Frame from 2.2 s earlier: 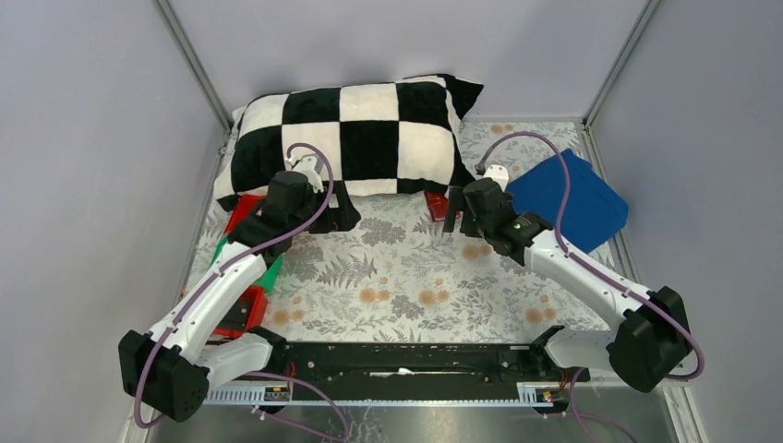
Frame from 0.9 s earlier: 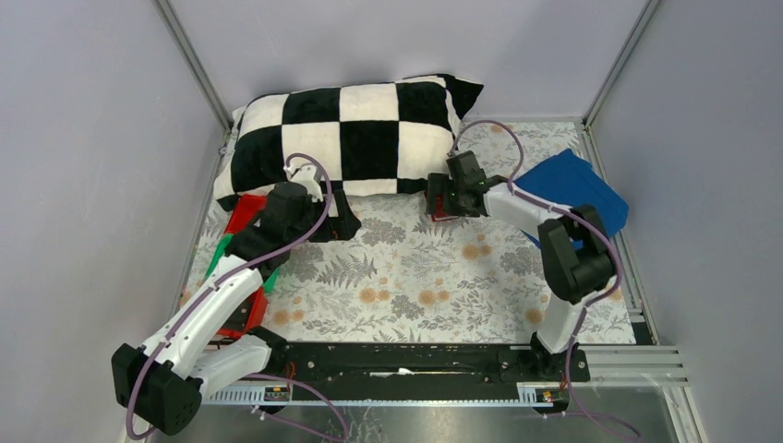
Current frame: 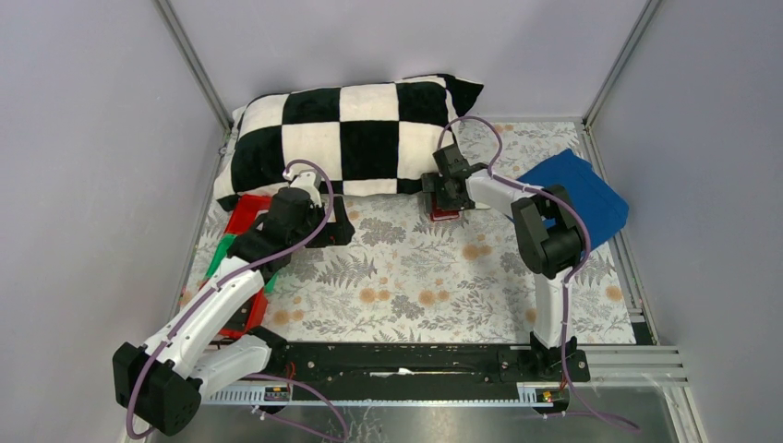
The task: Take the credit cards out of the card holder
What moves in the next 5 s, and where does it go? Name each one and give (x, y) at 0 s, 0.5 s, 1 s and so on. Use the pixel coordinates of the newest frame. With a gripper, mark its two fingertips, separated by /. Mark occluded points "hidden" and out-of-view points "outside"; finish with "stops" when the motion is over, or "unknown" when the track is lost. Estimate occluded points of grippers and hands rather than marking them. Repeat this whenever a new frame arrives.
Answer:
red card holder: (444, 203) (446, 214) (449, 246) (450, 265) (450, 265) (444, 263) (427, 260) (424, 264) stops
robot's left gripper: (320, 230)/(354, 229) (319, 230)/(353, 229) (324, 236)/(357, 234) (330, 240)/(362, 235) (330, 240)/(362, 235) (330, 241)/(363, 237) (329, 237)/(362, 234) (334, 236)/(367, 234) stops
robot's right gripper: (428, 208)/(457, 205) (436, 223)/(460, 222) (438, 273)/(471, 274) (433, 264)/(469, 260) (434, 274)/(461, 268) (443, 262)/(445, 262) (430, 263)/(430, 263) (432, 278)/(451, 280) (429, 263)/(454, 261) (426, 268)/(446, 265) (435, 264)/(435, 264)

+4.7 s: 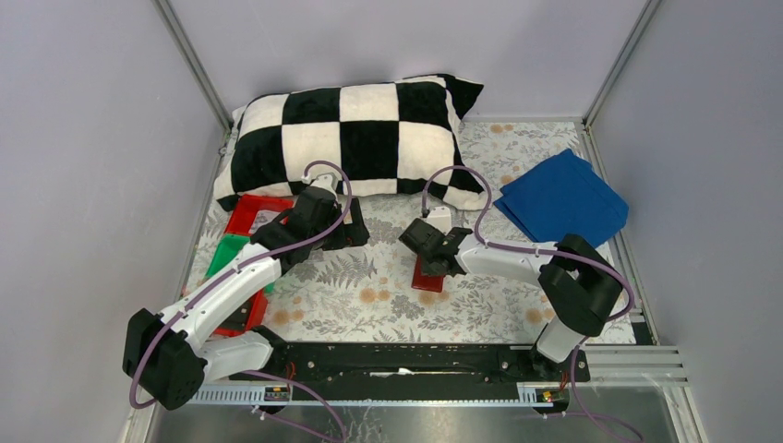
red card holder: (429, 272) (419, 269) (409, 266) (408, 266) (402, 264) (399, 263) (405, 265) stops
robot's left gripper: (335, 238)/(368, 234) (336, 238)/(369, 234) (343, 238)/(376, 235) (341, 240)/(374, 237) (336, 241)/(369, 238) (339, 245)/(372, 243) (357, 246)/(388, 245) (381, 237)/(409, 239) (399, 260)/(414, 258) (399, 264)/(409, 261) (398, 271)/(406, 269)
robot's right gripper: (431, 266)/(441, 265) (432, 264)/(432, 264) (429, 254)/(429, 254) (420, 245)/(420, 245) (421, 245)/(421, 245) (429, 251)/(429, 251) (457, 259)/(468, 261) (430, 234)/(436, 235) (428, 257)/(430, 258) (424, 263)/(426, 263) (422, 265)/(424, 265)

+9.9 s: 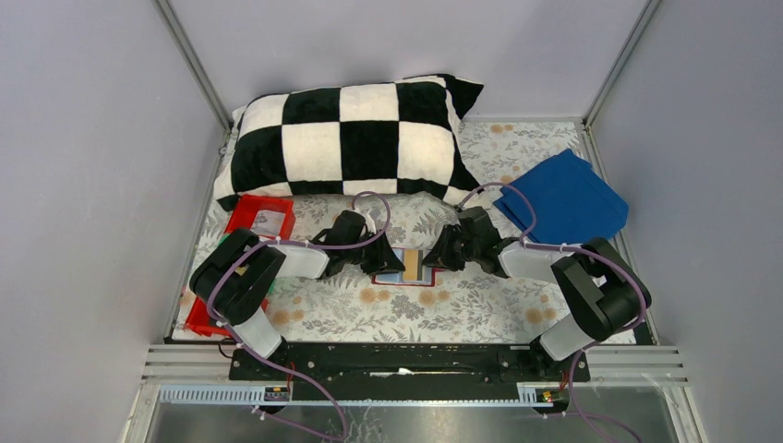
gold credit card: (414, 264) (414, 264) (411, 264) (411, 264) (411, 264) (411, 264) (410, 265) (406, 266) (403, 265) (398, 264) (396, 263)
robot's left gripper: (400, 270)/(405, 268) (400, 270)/(405, 268) (400, 270)/(405, 268) (396, 266)/(401, 264) (398, 266)/(402, 264) (398, 266)/(402, 264) (398, 267)/(402, 265) (399, 267)/(399, 267) (393, 264)/(393, 264) (385, 262)/(388, 261) (384, 263)/(392, 259)

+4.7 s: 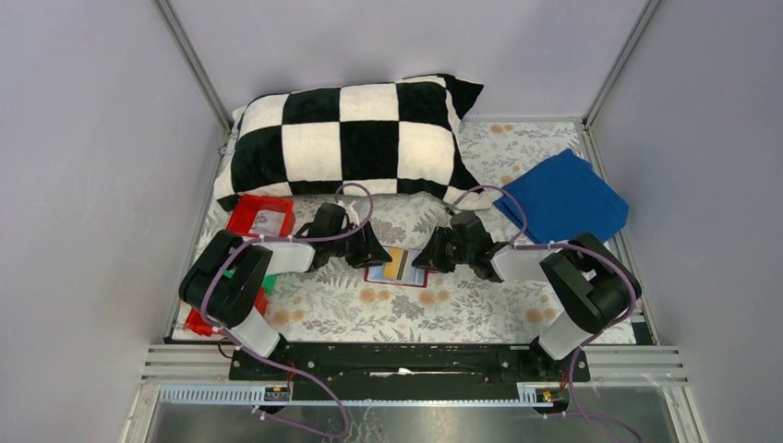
gold credit card: (396, 263) (396, 263) (396, 263) (395, 263) (395, 263) (387, 257) (346, 230) (284, 235) hidden hidden (258, 258)
robot's left gripper: (383, 262)/(392, 259) (384, 263)/(392, 259) (384, 263)/(392, 259) (386, 264)/(394, 260) (390, 268)/(393, 266) (385, 259)/(385, 259) (338, 227)/(338, 227) (281, 228)/(281, 228) (251, 235)/(251, 235) (242, 238)/(242, 238) (253, 254)/(253, 254)
robot's right gripper: (413, 263)/(416, 264) (411, 257)/(416, 259) (404, 265)/(409, 267) (402, 264)/(407, 266) (402, 264)/(407, 266) (402, 264)/(407, 266) (407, 265)/(413, 267) (413, 267)/(419, 269) (415, 268)/(422, 270) (417, 249)/(433, 252) (441, 236)/(463, 237)

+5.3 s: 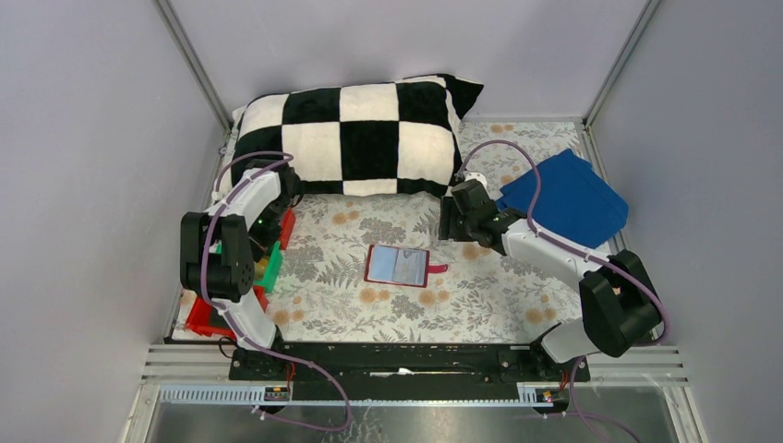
robot's left gripper: (255, 261)/(255, 261) (254, 269)/(254, 269) (248, 269)/(254, 262) (260, 228)/(281, 213) (351, 249)/(373, 240) (368, 264)/(387, 256) (375, 271)/(392, 262) stops
robot's right gripper: (440, 230)/(463, 230) (436, 231)/(458, 232) (436, 232)/(458, 233) (433, 234)/(454, 236) (412, 253)/(429, 259) (405, 259)/(421, 266) stops

